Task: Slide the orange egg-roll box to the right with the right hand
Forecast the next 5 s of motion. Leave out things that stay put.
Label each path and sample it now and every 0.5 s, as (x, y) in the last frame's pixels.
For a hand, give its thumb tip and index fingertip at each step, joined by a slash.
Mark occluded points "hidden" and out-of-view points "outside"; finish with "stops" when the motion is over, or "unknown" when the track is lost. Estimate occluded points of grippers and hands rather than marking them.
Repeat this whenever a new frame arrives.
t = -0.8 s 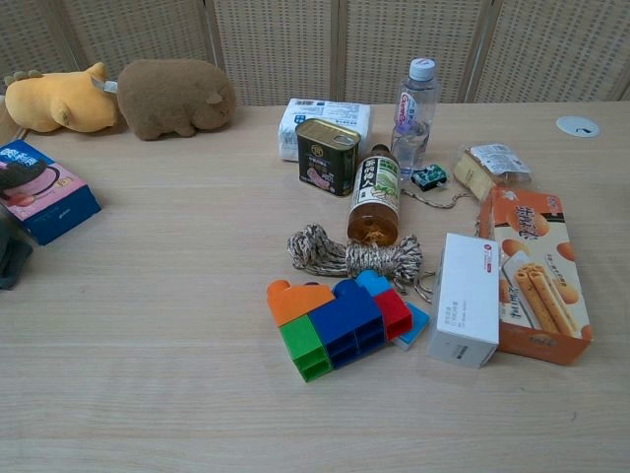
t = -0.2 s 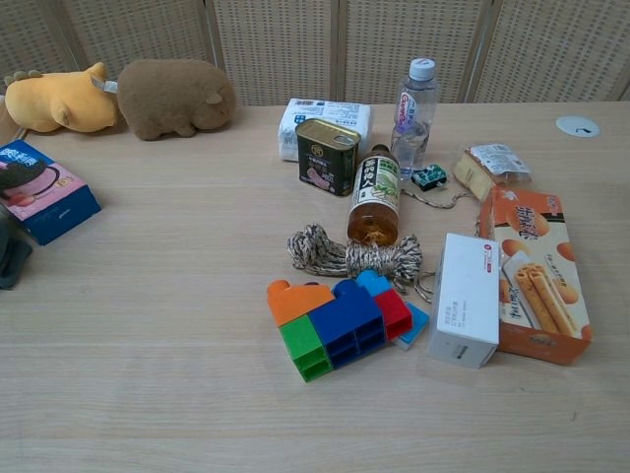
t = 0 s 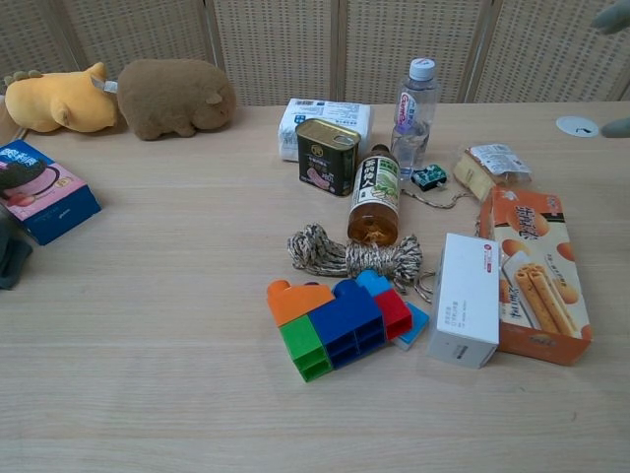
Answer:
orange egg-roll box: (534, 273) (534, 273) (534, 273) (534, 273) (538, 271) (575, 254) (578, 245) (578, 245) (578, 245) (577, 245) (570, 238)
right robot hand: (602, 130)/(593, 25) (476, 158)/(480, 70) (481, 178)/(477, 87) (474, 213)/(458, 123) (490, 223)/(469, 139) (598, 213)/(581, 133) (628, 187)/(616, 109) outside outside outside (617, 272)/(597, 200)

